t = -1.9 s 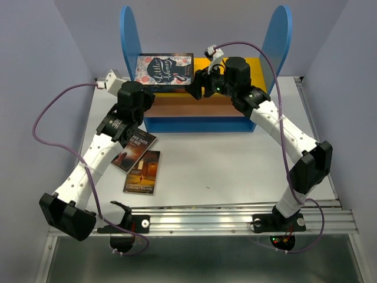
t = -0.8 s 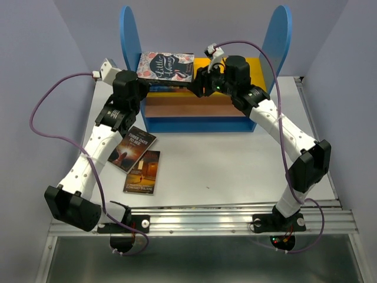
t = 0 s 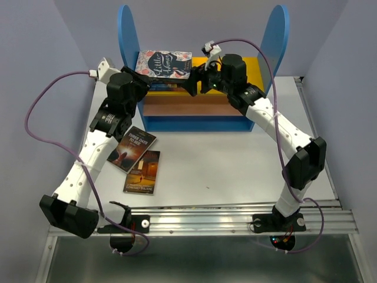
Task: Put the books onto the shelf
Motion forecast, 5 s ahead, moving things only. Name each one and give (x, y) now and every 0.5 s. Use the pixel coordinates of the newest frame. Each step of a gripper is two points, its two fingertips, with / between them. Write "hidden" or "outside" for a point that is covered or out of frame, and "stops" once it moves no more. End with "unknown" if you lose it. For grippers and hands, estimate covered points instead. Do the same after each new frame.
dark Three Days to See book: (132, 149) (132, 149) (132, 149) (132, 149) (132, 149) (132, 149) (132, 149) (132, 149) (132, 149) (132, 149) (153, 148)
orange-brown Edward Tulane book: (142, 172) (142, 172) (142, 172) (142, 172) (142, 172) (142, 172) (142, 172) (142, 172) (142, 172) (142, 173) (148, 178)
robot's left gripper: (139, 85)/(148, 76) (128, 126)/(144, 113) (123, 148)/(136, 133) (116, 151)/(125, 135) (119, 155)/(129, 139) (120, 154)/(130, 139) (121, 154)/(130, 138) (121, 154)/(131, 138) (122, 153)/(132, 138) (124, 153)/(134, 138) (120, 133)/(132, 119)
robot's right gripper: (181, 84)/(194, 76) (204, 101)/(222, 95) (188, 144)/(202, 140) (161, 140)/(173, 137) (149, 142)/(161, 140) (143, 141)/(156, 141) (147, 140)/(161, 144) (141, 138)/(154, 143) (144, 140)/(151, 143) (149, 143)/(150, 143) (162, 141)/(164, 140)

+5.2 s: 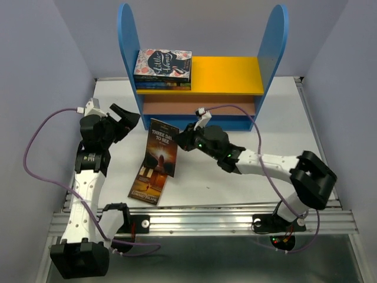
dark Three Days to See book: (161, 148) (187, 120) (188, 120) (184, 112) (179, 104) (178, 96) (172, 68) (162, 55) (162, 56) (162, 61) (162, 63)
robot's left gripper: (126, 126)/(139, 115) (161, 120)/(173, 121) (174, 119)/(183, 126) (181, 129)/(183, 133) (182, 125)/(182, 125) (175, 114)/(176, 114) (172, 74)/(172, 74) (169, 67)/(170, 66) (170, 67)/(170, 66) (165, 73)/(167, 59) (162, 80)/(166, 59)
robot's right gripper: (173, 136)/(174, 135) (197, 107)/(199, 106) (198, 105)/(199, 104) (191, 91)/(193, 91) (193, 85)/(195, 84) (197, 81)/(218, 78) (229, 80)/(252, 85) (230, 81)/(253, 86) (227, 84)/(250, 87) (227, 85)/(249, 89) (220, 88)/(242, 90)

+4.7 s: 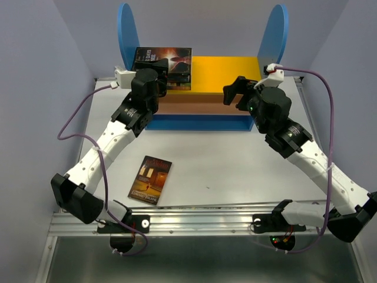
robot's left gripper: (163, 75)/(165, 59) (158, 81)/(164, 61) (148, 97)/(164, 83) (145, 79)/(145, 79) (144, 79)/(144, 79) (142, 80)/(142, 80) (143, 78)/(143, 78) (140, 78)/(140, 78) (138, 78)/(138, 78) (138, 78)/(138, 78) (127, 103)/(142, 88)
robot's right gripper: (226, 86)/(248, 89) (211, 91)/(233, 90) (197, 80)/(213, 76) (191, 76)/(207, 71) (190, 73)/(206, 68) (190, 72)/(205, 68) (190, 72)/(206, 68) (189, 69)/(204, 64) (189, 70)/(204, 65) (189, 70)/(204, 65) (192, 77)/(213, 73)

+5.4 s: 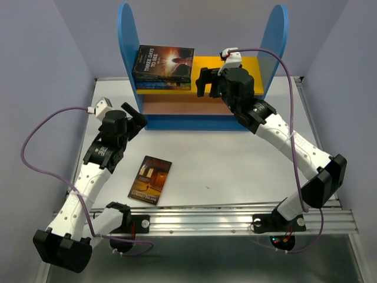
orange-brown Edward Tulane book: (150, 180) (150, 180) (150, 180) (150, 180) (156, 182) (160, 185) (162, 186) (163, 187) (162, 187) (160, 187) (169, 174)
robot's left gripper: (128, 129)/(143, 116) (128, 143)/(143, 129) (128, 147)/(143, 133) (132, 165)/(145, 152) (141, 171)/(154, 159) (157, 171)/(169, 160) (156, 170)/(168, 159) (154, 171)/(166, 161) (154, 171)/(166, 161) (153, 171)/(165, 161) (156, 156)/(170, 147)
robot's right gripper: (197, 80)/(219, 77) (189, 77)/(210, 72) (191, 89)/(212, 83) (191, 149)/(206, 145) (187, 155)/(201, 154) (186, 167)/(200, 167) (185, 185)/(198, 185) (177, 179)/(190, 179) (174, 177)/(184, 176) (178, 175)/(178, 175) (182, 164)/(182, 164)

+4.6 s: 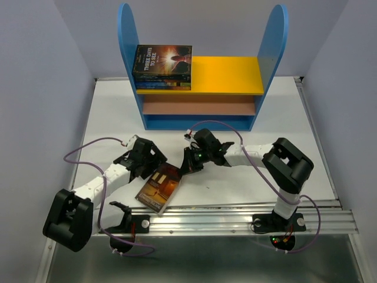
orange-brown Edward Tulane book: (160, 187) (171, 171) (179, 159) (186, 150) (192, 142) (196, 140) (197, 141) (192, 140) (185, 132) (175, 95) (172, 61)
robot's left gripper: (153, 171)/(166, 160) (156, 152)/(170, 145) (159, 139)/(172, 144) (168, 135)/(181, 146) (171, 135)/(183, 148) (177, 134)/(187, 149) (176, 130)/(185, 146) (184, 133)/(188, 147) (184, 132)/(185, 134) (168, 94)/(170, 94) (167, 55)/(168, 53)
robot's right gripper: (179, 175)/(179, 175) (182, 160)/(182, 159) (190, 138)/(190, 138) (197, 131)/(197, 131) (205, 131)/(205, 131) (209, 132)/(209, 131) (214, 131)/(214, 131) (205, 131)/(205, 131) (199, 123)/(215, 109) (229, 108)/(254, 107) (231, 112)/(255, 113)

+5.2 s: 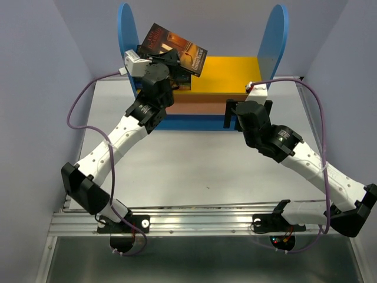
orange-brown Edward Tulane book: (173, 51) (170, 57) (166, 62) (164, 67) (163, 67) (162, 67) (163, 63) (161, 59) stops
robot's left gripper: (171, 52)/(172, 49) (166, 50)/(166, 46) (162, 60)/(163, 53) (161, 71)/(163, 50) (160, 82)/(165, 60) (155, 79)/(163, 58) (149, 73)/(154, 56) (152, 78)/(159, 61) (149, 75)/(154, 60) stops
robot's right gripper: (230, 113)/(254, 113) (227, 114)/(251, 114) (221, 113)/(244, 112) (208, 102)/(231, 99) (188, 85)/(210, 80) (183, 80)/(194, 76) (180, 80)/(188, 76) (179, 77)/(186, 74) (180, 76)/(193, 71) (181, 74)/(199, 67) (180, 73)/(195, 67)

